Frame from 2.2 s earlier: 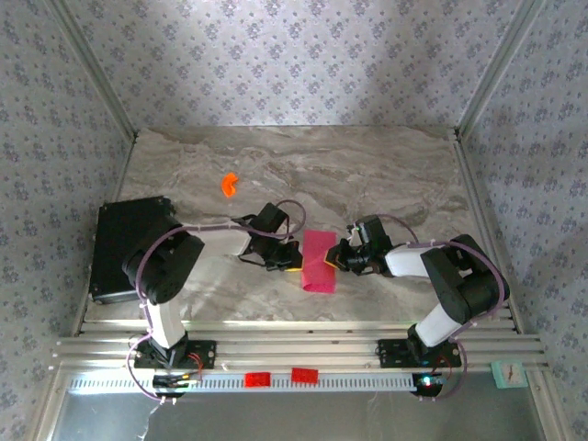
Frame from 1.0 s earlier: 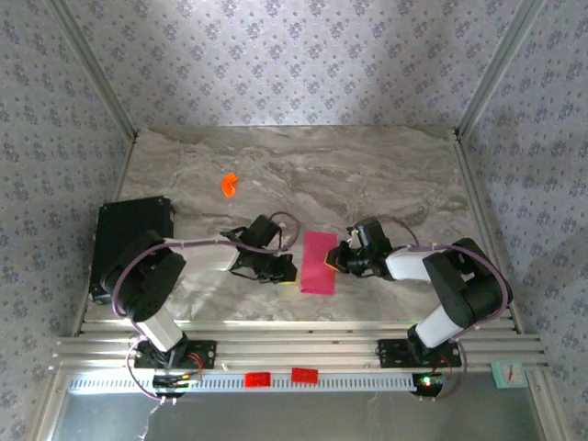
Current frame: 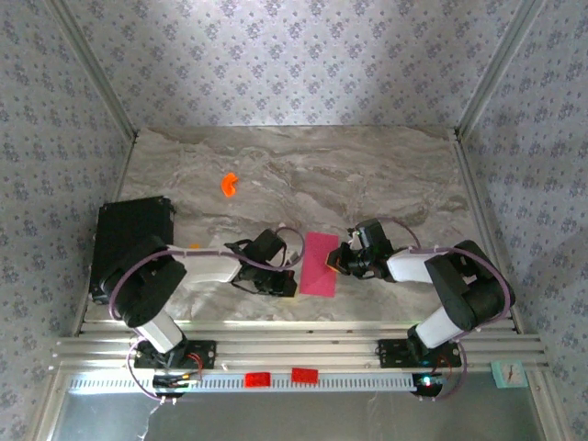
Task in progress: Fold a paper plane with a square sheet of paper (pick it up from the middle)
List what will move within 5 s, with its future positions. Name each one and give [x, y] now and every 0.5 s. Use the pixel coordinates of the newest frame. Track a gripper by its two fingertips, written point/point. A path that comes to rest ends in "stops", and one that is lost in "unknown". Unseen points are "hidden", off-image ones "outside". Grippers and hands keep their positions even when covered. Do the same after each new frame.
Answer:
robot's left gripper: [294, 294]/[295, 294] [311, 280]/[312, 280] [296, 295]/[297, 295] [292, 281]/[294, 281] [310, 289]/[312, 289] [300, 300]/[302, 301] [311, 284]/[313, 284] [301, 296]/[303, 296] [289, 266]/[292, 266] [305, 234]/[309, 233] [302, 242]/[305, 241]
robot's right gripper: [328, 263]/[329, 264] [328, 264]/[329, 264] [328, 264]/[329, 264] [328, 263]/[328, 264] [328, 264]/[329, 264] [328, 263]/[328, 264] [327, 263]/[328, 263] [327, 263]/[328, 263] [324, 255]/[325, 255] [342, 268]/[353, 275] [334, 280]/[346, 289]

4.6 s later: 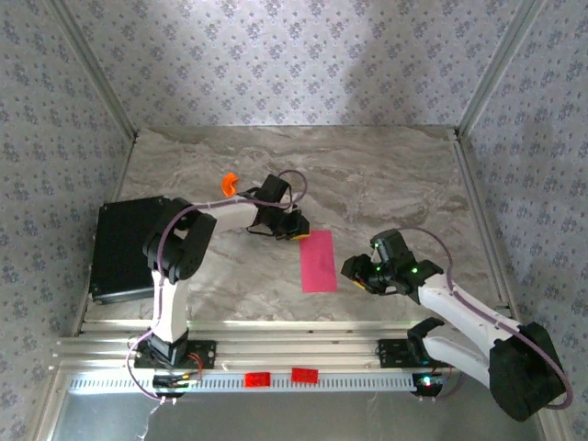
pink folded paper: [317, 261] [317, 262] [317, 262] [317, 262] [317, 262] [317, 262] [317, 258] [317, 252] stops
robot's left gripper: [306, 235]/[309, 234] [302, 242]/[305, 241] [302, 242]/[305, 241] [302, 242]/[305, 241] [302, 242]/[305, 241] [302, 242]/[305, 241] [299, 242]/[306, 239] [286, 235]/[297, 233] [301, 256]/[311, 260] [314, 268]/[326, 286] [316, 264]/[326, 285]
robot's right gripper: [343, 272]/[353, 279] [333, 282]/[344, 291] [328, 280]/[338, 289] [328, 273]/[335, 280] [326, 262]/[331, 268] [326, 259]/[330, 263] [327, 259]/[327, 259] [327, 248]/[328, 249] stops

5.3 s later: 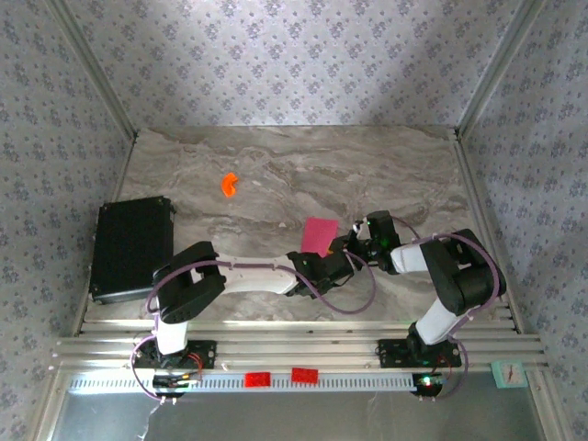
robot's left gripper: [316, 266]/[321, 275] [314, 264]/[314, 264] [322, 258]/[323, 259] [318, 258]/[318, 258] [319, 257]/[319, 257] [319, 257]/[320, 257] [322, 257]/[322, 257] [324, 260]/[324, 260] [325, 259]/[325, 259] [326, 258]/[326, 258] [319, 256]/[319, 256]
robot's right gripper: [327, 249]/[328, 251] [346, 239]/[352, 246] [362, 251]/[368, 258] [337, 268]/[338, 268] [334, 271]/[335, 271] [329, 266]/[330, 266] [333, 271]/[333, 271] [337, 265]/[338, 266] stops

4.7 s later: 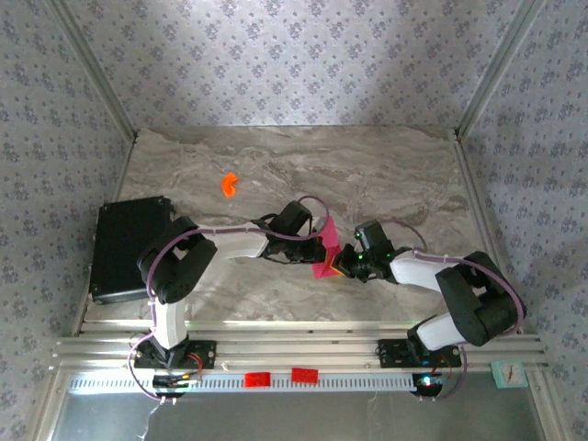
robot's right gripper: [333, 266]/[334, 266] [334, 266]/[334, 266] [334, 266]/[334, 267] [334, 266]/[334, 267] [334, 266]/[334, 267] [334, 266]/[334, 267] [334, 267]/[335, 267] [336, 268]/[337, 269] [330, 251]/[331, 252] [329, 251]/[329, 251] [342, 271]/[342, 271]

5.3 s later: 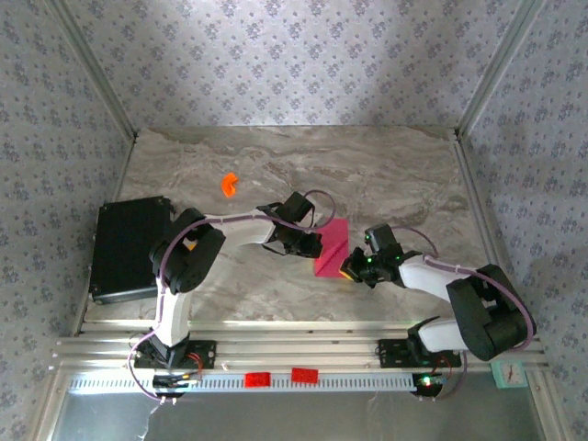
robot's right gripper: [342, 271]/[343, 271] [343, 270]/[343, 271] [343, 271]/[343, 271] [343, 271]/[343, 271] [343, 270]/[343, 271] [343, 264]/[344, 264] [331, 248]/[331, 248] [332, 256]/[333, 256] [339, 248]/[339, 248] [344, 240]/[344, 241] [351, 245]/[352, 245]

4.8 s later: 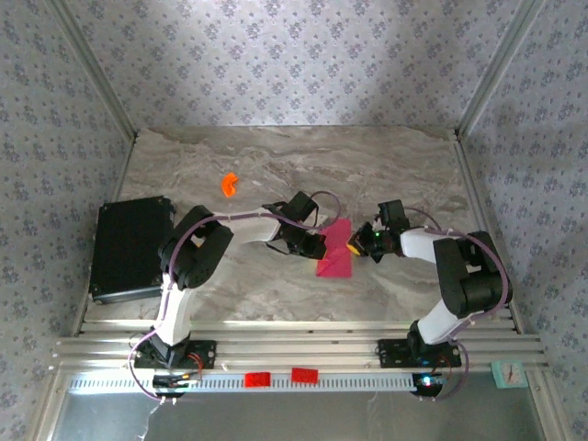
robot's left gripper: [322, 257]/[322, 257] [323, 257]/[323, 257] [323, 258]/[323, 258] [323, 258]/[323, 258] [323, 258]/[324, 258] [311, 248]/[320, 250] [326, 260]/[327, 260] [329, 264]/[330, 264] [323, 270]/[324, 270] [326, 274]/[328, 274] [321, 273]/[322, 273]
robot's right gripper: [350, 245]/[350, 246] [344, 239]/[344, 240] [350, 246]/[350, 247] [340, 242]/[341, 243] [338, 253]/[338, 254] stops

